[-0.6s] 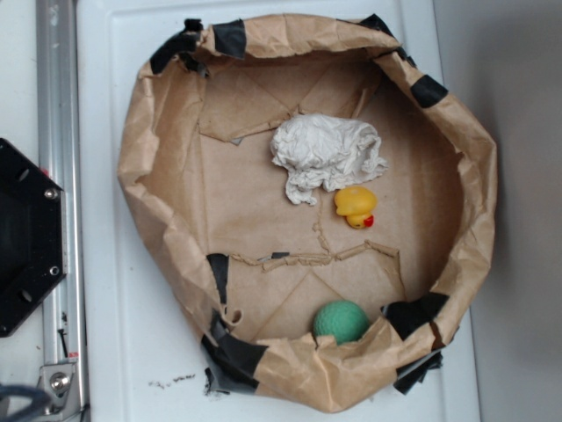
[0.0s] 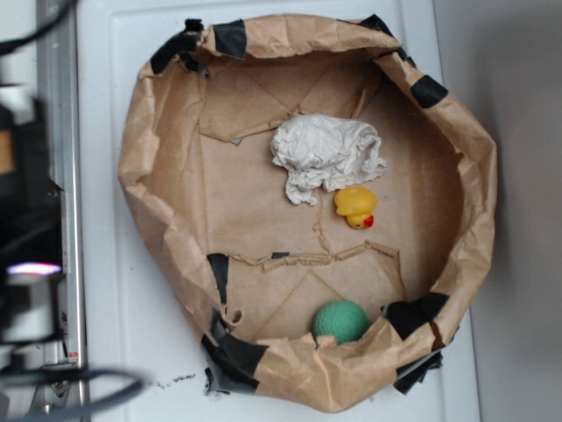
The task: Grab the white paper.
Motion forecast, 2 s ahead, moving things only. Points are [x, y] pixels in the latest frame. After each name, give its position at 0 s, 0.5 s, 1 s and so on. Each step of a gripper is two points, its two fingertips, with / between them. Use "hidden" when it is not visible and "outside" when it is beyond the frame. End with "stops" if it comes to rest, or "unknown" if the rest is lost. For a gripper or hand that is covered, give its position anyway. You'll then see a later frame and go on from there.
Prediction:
robot's right gripper: [45, 153]/[43, 284] [248, 127]/[244, 229] [298, 142]/[276, 219] [287, 147]/[262, 198] [279, 162]/[271, 190]

